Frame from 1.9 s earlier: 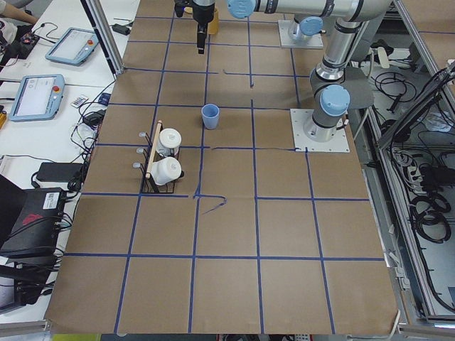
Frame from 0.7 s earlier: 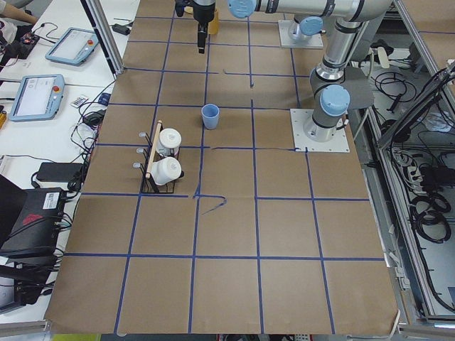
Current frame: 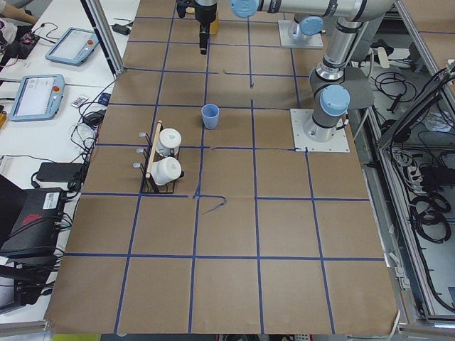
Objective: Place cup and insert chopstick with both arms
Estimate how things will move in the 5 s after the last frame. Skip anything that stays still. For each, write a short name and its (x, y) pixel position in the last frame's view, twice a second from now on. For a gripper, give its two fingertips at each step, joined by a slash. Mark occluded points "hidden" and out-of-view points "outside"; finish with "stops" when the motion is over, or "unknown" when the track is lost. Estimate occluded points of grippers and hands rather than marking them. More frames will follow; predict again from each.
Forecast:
light blue cup: (210, 117) (210, 117) (210, 117) (210, 117) (210, 117) (209, 111) (204, 96) (199, 81) (192, 70) (182, 62) (183, 62)
robot's left gripper: (204, 55)/(205, 40) (204, 55)/(205, 41) (206, 73)/(207, 58) (211, 109)/(211, 94) (205, 121)/(205, 106) (210, 126)/(209, 111) (211, 122)/(210, 118) (205, 100)/(205, 99) (191, 66)/(191, 65) (182, 63)/(182, 62) (185, 65)/(185, 65)
robot's right gripper: outside outside outside outside outside (203, 4)/outside (201, 7)/outside (199, 5)/outside (199, 2)/(199, 1) outside outside

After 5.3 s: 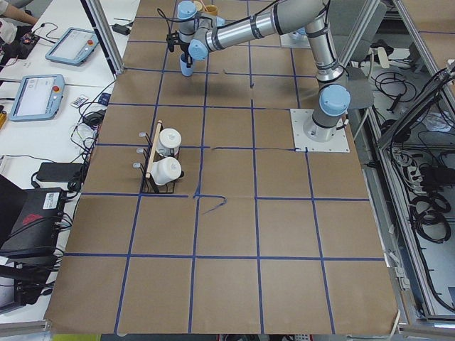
pink chopstick: hidden hidden hidden hidden hidden (182, 35) (181, 37) (180, 42) (179, 46) (180, 48) (181, 50)
robot's left gripper: (188, 68)/(188, 68) (188, 64)/(187, 57) (190, 63)/(192, 48) (202, 65)/(203, 50) (203, 63)/(202, 48) (204, 62)/(203, 48) stops
robot's right gripper: outside outside outside outside (183, 6)/(183, 5) (178, 13)/(178, 12) (175, 16)/(175, 15) (176, 19)/(176, 18) (175, 21)/(176, 15) (178, 9)/outside outside

